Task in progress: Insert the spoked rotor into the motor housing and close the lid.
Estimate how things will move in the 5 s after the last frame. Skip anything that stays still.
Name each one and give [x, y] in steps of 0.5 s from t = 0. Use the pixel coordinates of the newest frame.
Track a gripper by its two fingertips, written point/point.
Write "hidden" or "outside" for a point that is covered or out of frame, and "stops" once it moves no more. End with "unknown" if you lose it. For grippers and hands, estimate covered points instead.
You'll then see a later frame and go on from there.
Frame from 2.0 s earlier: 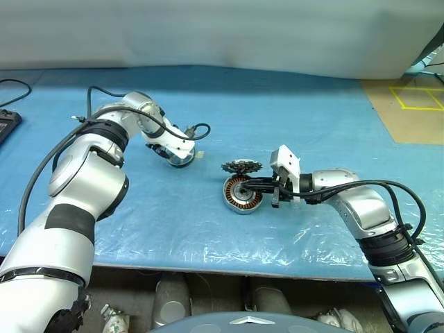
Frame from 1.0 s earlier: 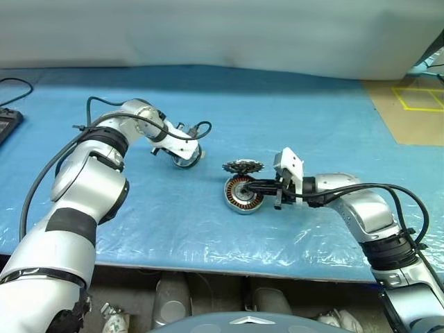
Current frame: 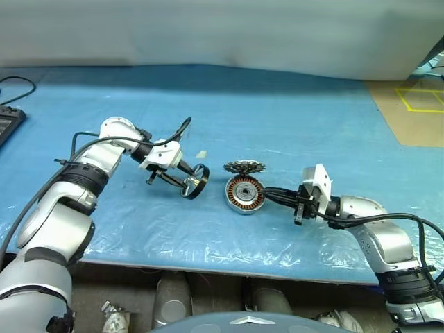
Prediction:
spoked rotor: [196, 182] [210, 190] [225, 191] [236, 186] [240, 184] [243, 186] stops
left gripper: [196, 176]/[188, 187] [211, 182]/[203, 195] [225, 184]/[217, 196] [236, 178]/[227, 190] [240, 176]/[231, 189] [245, 172]/[233, 189] [243, 167]/[230, 187] [224, 172]/[216, 194] [220, 177]/[216, 200] [219, 180]/[217, 202] [217, 182]/[217, 203]
right gripper: [262, 189]/[262, 192] [265, 192]/[264, 195] [265, 198]/[264, 200] [265, 202]/[264, 204] [264, 204]/[263, 206] [263, 204]/[263, 206] [265, 203]/[264, 205] [270, 199]/[269, 201] [266, 183]/[265, 185] [257, 178]/[257, 185] [248, 178]/[249, 190]

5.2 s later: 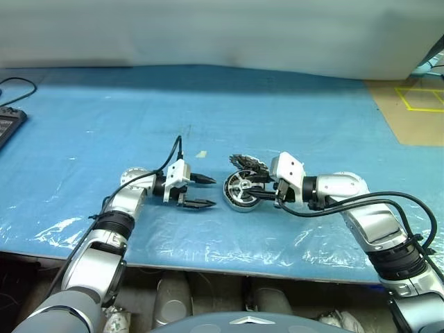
right gripper: [245, 178]/[246, 192] [243, 178]/[245, 192] [243, 180]/[244, 191] [239, 176]/[240, 185] [240, 177]/[242, 187] [242, 179]/[243, 189] [240, 180]/[240, 191] [237, 182]/[234, 191] [240, 182]/[239, 187] [239, 186]/[239, 189] [249, 191]/[249, 194]

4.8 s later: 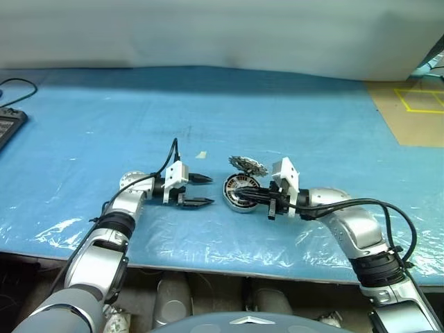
silver motor lid: [248, 166] [248, 166] [244, 171] [239, 185] [239, 186] stops
right gripper: [234, 190]/[234, 193] [272, 192]/[272, 195] [252, 178]/[252, 181] [232, 180]/[232, 183] [234, 176]/[231, 186] [235, 172]/[230, 189] [237, 171]/[230, 193] [237, 172]/[231, 195] stops

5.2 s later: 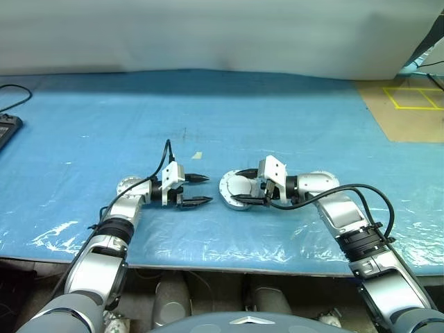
round motor housing: [239, 191] [241, 192] [240, 192] [240, 192] [240, 193] [241, 193] [241, 194] [241, 194] [240, 194] [242, 181] [248, 137]
silver motor lid: [239, 188] [241, 189] [241, 189] [241, 189] [240, 190] [240, 190] [241, 191] [241, 191] [239, 192] [242, 178] [248, 135]
left gripper: [210, 179]/[213, 199] [210, 179]/[213, 199] [219, 179]/[221, 189] [225, 180]/[225, 183] [225, 181]/[225, 183] [225, 182]/[225, 184] [227, 181]/[227, 183] [227, 181]/[227, 183] [225, 178]/[225, 180] [216, 166]/[216, 169] [214, 145]/[211, 149]
right gripper: [234, 173]/[231, 197] [237, 175]/[234, 198] [236, 175]/[233, 198] [238, 174]/[234, 197] [249, 170]/[241, 191] [260, 165]/[248, 185] [261, 178]/[253, 192] [255, 190]/[254, 198] [253, 195]/[256, 200] [257, 179]/[259, 185] [264, 139]/[266, 147]

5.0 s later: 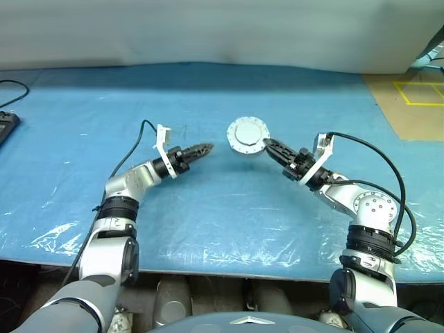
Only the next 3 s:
round motor housing: [248, 137] [234, 143] [219, 149] [205, 143] [180, 130] [158, 131] [155, 133]
silver motor lid: [248, 135] [234, 141] [219, 147] [205, 141] [180, 127] [158, 127] [154, 128]
left gripper: [214, 145]/[211, 149] [217, 143]/[214, 150] [221, 142]/[217, 151] [212, 131]/[208, 143] [182, 116]/[181, 130] [149, 109]/[150, 128] [131, 101]/[132, 126]
right gripper: [264, 139]/[266, 147] [250, 143]/[253, 151] [236, 147]/[240, 155] [239, 138]/[242, 146] [251, 128]/[253, 133] [251, 134]/[253, 139] [252, 135]/[254, 139]

